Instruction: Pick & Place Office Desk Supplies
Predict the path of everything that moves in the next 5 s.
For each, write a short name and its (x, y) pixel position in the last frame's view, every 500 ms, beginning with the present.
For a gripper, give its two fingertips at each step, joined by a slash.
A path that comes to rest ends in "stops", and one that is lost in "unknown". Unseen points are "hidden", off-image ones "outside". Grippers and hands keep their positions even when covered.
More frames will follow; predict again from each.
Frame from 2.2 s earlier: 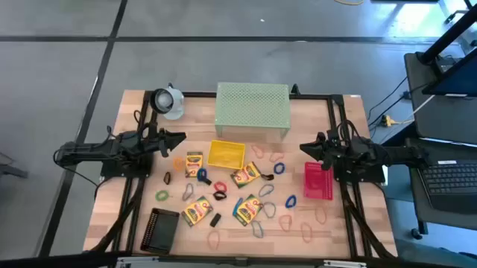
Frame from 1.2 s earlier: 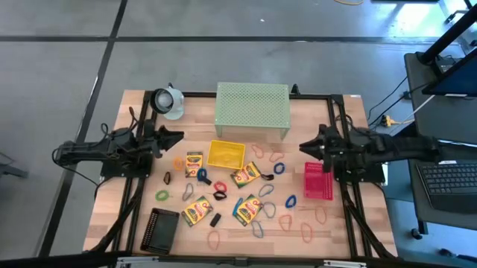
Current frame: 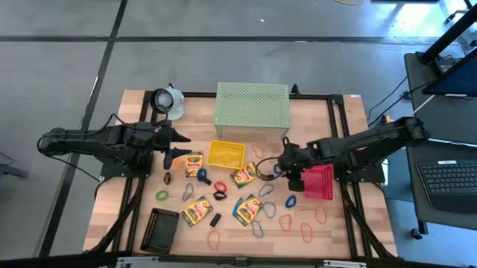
blue hair tie: (279, 168) hidden hidden hidden hidden (308, 169) (310, 174) hidden hidden hidden hidden
right gripper: (280, 173)/(279, 163) (279, 173)/(278, 164) (279, 171)/(279, 164) (279, 169)/(279, 165) (289, 168)/(289, 165) (310, 170)/(309, 167) (310, 176)/(310, 173) (305, 184)/(303, 179) (300, 192)/(296, 184) (294, 202)/(290, 194) (292, 202)/(289, 197)

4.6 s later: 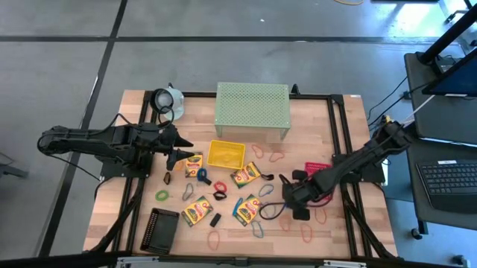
left gripper: (195, 154)/(194, 145) (194, 155)/(194, 146) (194, 156)/(194, 147) (194, 155)/(194, 146) (196, 155)/(196, 146) (198, 156)/(198, 146) (200, 156)/(200, 147) (200, 156)/(200, 147) (200, 156)/(200, 146) (201, 156)/(200, 146) (205, 155)/(205, 144)
right gripper: (293, 205)/(288, 197) (292, 201)/(289, 197) (298, 193)/(297, 190) (312, 183)/(310, 180) (309, 183)/(306, 178) (296, 180)/(293, 173) (283, 177)/(280, 167) (274, 178)/(272, 171) (264, 177)/(263, 172) (254, 171)/(254, 168) (238, 164)/(238, 161)

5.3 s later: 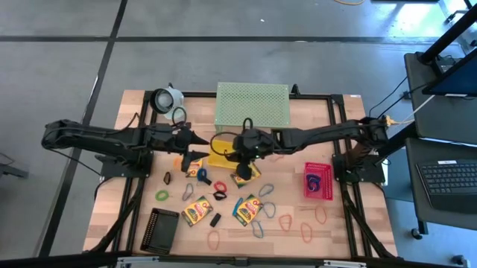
left gripper: (209, 154)/(209, 143) (219, 161)/(220, 151) (221, 163)/(222, 156) (222, 165)/(223, 161) (223, 162)/(224, 159) (226, 156)/(227, 153) (226, 155)/(226, 152) (224, 155)/(224, 152) (222, 156)/(222, 153) (218, 164)/(221, 155) (194, 158)/(196, 149)
right gripper: (227, 159)/(227, 156) (222, 160)/(222, 157) (221, 162)/(221, 159) (221, 163)/(221, 160) (221, 166)/(222, 158) (227, 171)/(228, 162) (234, 171)/(235, 161) (241, 168)/(242, 159) (248, 165)/(249, 156) stops

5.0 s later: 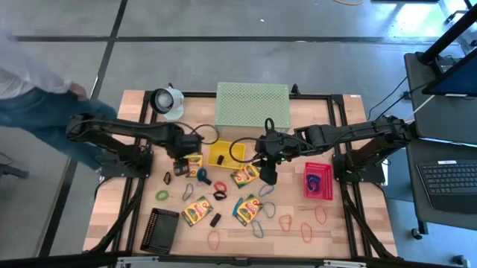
orange hair tie: hidden hidden hidden hidden hidden (191, 158) (210, 163) (221, 169) (228, 169) (231, 164) (247, 154)
left gripper: (192, 158)/(195, 148) (182, 164)/(185, 156) (178, 166)/(182, 160) (178, 165)/(180, 161) (180, 163)/(181, 160) (190, 160)/(191, 157) (209, 167)/(210, 165) (219, 174)/(221, 171) (227, 174)/(228, 172) (227, 170)/(229, 167) (221, 159)/(226, 155)
right gripper: (252, 165)/(252, 157) (252, 166)/(252, 158) (252, 167)/(252, 159) (252, 167)/(252, 159) (254, 166)/(254, 159) (254, 162)/(255, 154) (243, 167)/(241, 156) (233, 172)/(228, 156) (230, 169)/(227, 156) (230, 161)/(230, 158) (248, 153)/(248, 150)

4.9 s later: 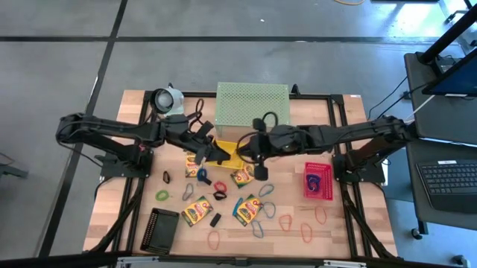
orange hair tie: (237, 154) (289, 152) (303, 157) (308, 164) (311, 168) (313, 176) (315, 185) (313, 190) stops
yellow crayon box: (194, 165) (194, 165) (194, 165) (194, 165) (194, 165) (194, 165) (194, 165) (194, 165) (195, 164) (193, 165) (185, 178)
left gripper: (226, 161)/(230, 156) (202, 154)/(207, 150) (194, 153)/(201, 151) (190, 154)/(200, 154) (187, 155)/(201, 155) (187, 154)/(203, 155) (185, 156)/(203, 157) (185, 158)/(203, 158) (186, 157)/(203, 158) (185, 158)/(202, 159) (177, 171)/(194, 172)
right gripper: (237, 153)/(237, 150) (290, 150)/(290, 147) (305, 156)/(305, 153) (310, 163)/(310, 160) (313, 167)/(312, 164) (315, 176)/(314, 173) (317, 183)/(315, 180) (317, 186)/(313, 179) (316, 181)/(313, 172) (316, 176)/(314, 167) (316, 174)/(314, 164)

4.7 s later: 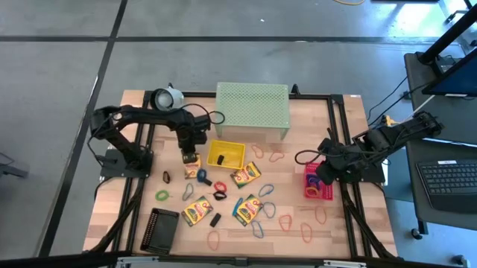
yellow crayon box: (192, 165) (181, 187) (169, 208) (160, 226) (162, 232) (163, 231) (163, 231) (163, 230) (163, 230) hidden (162, 220)
left gripper: (184, 159)/(200, 159) (173, 179)/(190, 181) (162, 200)/(179, 202) (153, 217)/(170, 220) (156, 223)/(173, 226) (156, 222)/(174, 227) (158, 221)/(178, 227) (171, 221)/(183, 224) (184, 230)/(174, 216) (188, 228)/(174, 215) (194, 222)/(182, 210)
right gripper: (317, 175)/(315, 165) (316, 174)/(314, 164) (315, 172)/(313, 163) (314, 171)/(312, 162) (314, 171)/(312, 162) (314, 172)/(312, 163) (314, 173)/(312, 163) (314, 174)/(312, 164) (313, 174)/(311, 165) (309, 173)/(307, 167) (304, 173)/(303, 170)

